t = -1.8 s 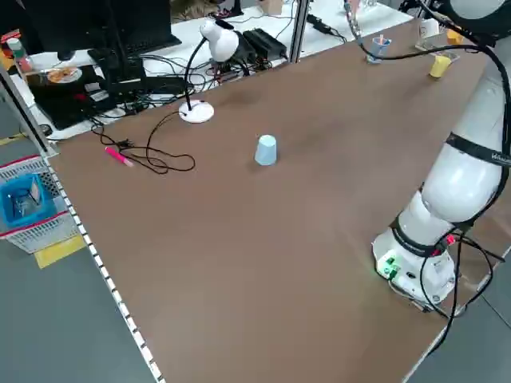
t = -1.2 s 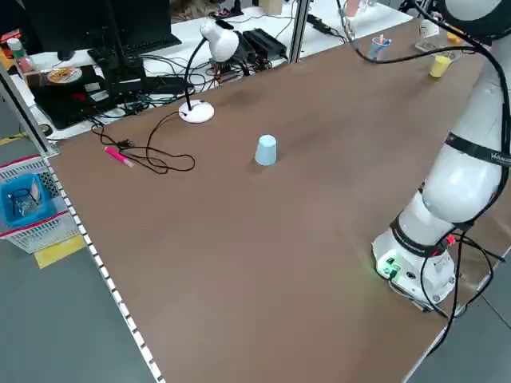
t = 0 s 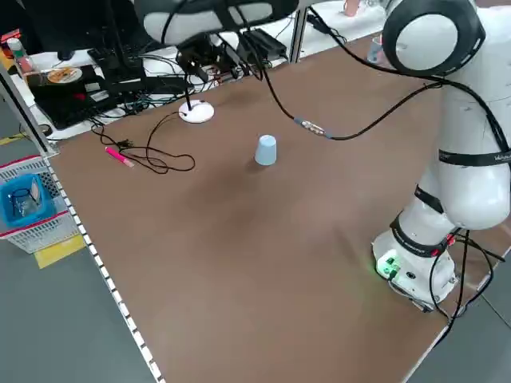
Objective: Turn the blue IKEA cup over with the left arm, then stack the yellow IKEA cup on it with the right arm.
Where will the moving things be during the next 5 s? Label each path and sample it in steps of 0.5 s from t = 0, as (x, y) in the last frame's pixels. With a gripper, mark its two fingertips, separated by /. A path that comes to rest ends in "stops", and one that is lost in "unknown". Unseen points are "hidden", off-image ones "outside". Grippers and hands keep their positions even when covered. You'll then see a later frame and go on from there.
light blue plastic cup: (266, 150) (266, 150) (266, 150) (266, 150) (266, 150) (266, 150) (266, 149) (267, 148) (268, 144) (273, 123) (278, 103)
left gripper: (235, 77)/(206, 78) (239, 104)/(216, 98) (244, 131)/(225, 118) (253, 149)/(237, 133) (262, 154)/(246, 138) (269, 154)/(254, 139) (273, 154)/(258, 140) (276, 153)/(261, 141) (279, 149)/(264, 138) (282, 129)/(268, 118) (285, 110)/(272, 98)

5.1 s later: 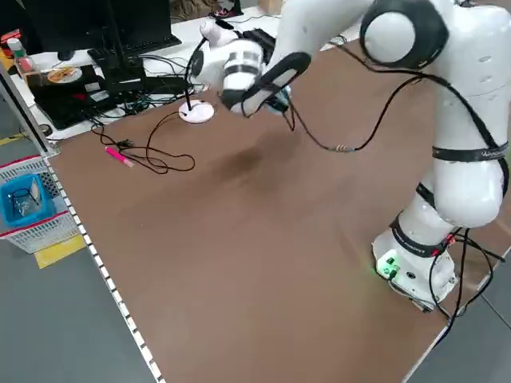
light blue plastic cup: (279, 99) (292, 78) (306, 58) (335, 53) (366, 53) (373, 69) (379, 85) (383, 95) (384, 99) (386, 102) (384, 103)
left gripper: (286, 106)/(273, 94) (299, 87)/(287, 72) (313, 67)/(300, 51) (340, 63)/(329, 43) (370, 63)/(363, 39) (374, 78)/(371, 55) (378, 93)/(379, 71) (381, 104)/(385, 82) (382, 107)/(387, 87) (382, 111)/(389, 92) (382, 111)/(386, 91)

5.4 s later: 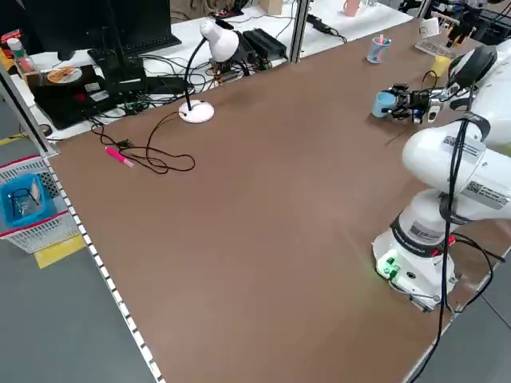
yellow plastic cup: (439, 66) hidden hidden hidden (439, 66) (439, 66) (438, 65) (438, 64) (424, 57) (411, 51) (400, 48)
left gripper: (382, 111)/(383, 91) (388, 94)/(387, 73) (393, 77)/(391, 55) (378, 50)/(366, 30) (356, 25)/(335, 6) (325, 18)/(308, 3) outside outside outside outside outside
right gripper: (448, 45)/(459, 43) (446, 51)/(457, 49) (444, 57)/(454, 55) (443, 59)/(454, 56) (442, 59)/(453, 56) (441, 61)/(450, 58) (442, 59)/(449, 57) (442, 57)/(447, 56) (429, 50)/(434, 50) (417, 42)/(421, 43) (406, 39)/(411, 40)

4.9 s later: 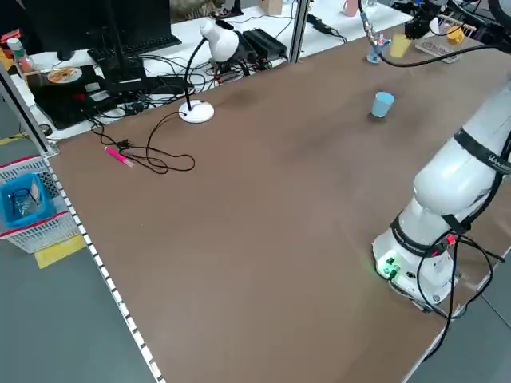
yellow plastic cup: (400, 45) (398, 57) (396, 68) (394, 78) (391, 81) (389, 83) (387, 88) (386, 93) (385, 98) stops
right gripper: (406, 37)/(411, 38) (404, 48)/(409, 49) (401, 58)/(406, 60) (399, 68)/(404, 69) (397, 70)/(402, 72) (395, 73)/(400, 75) (393, 75)/(400, 77) (390, 78)/(402, 80) (387, 80)/(404, 82) (386, 71)/(404, 73) (391, 54)/(408, 55)

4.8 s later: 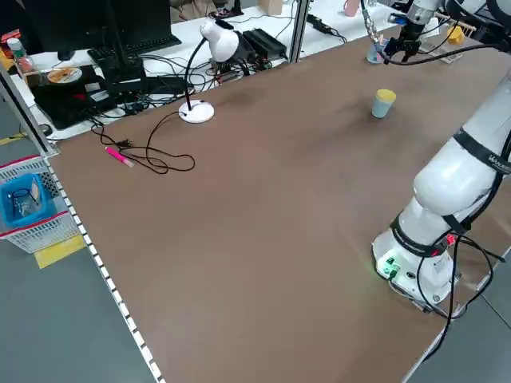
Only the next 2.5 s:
right gripper: (386, 61)/(404, 62) (400, 45)/(414, 43) (409, 36)/(421, 32) outside outside outside

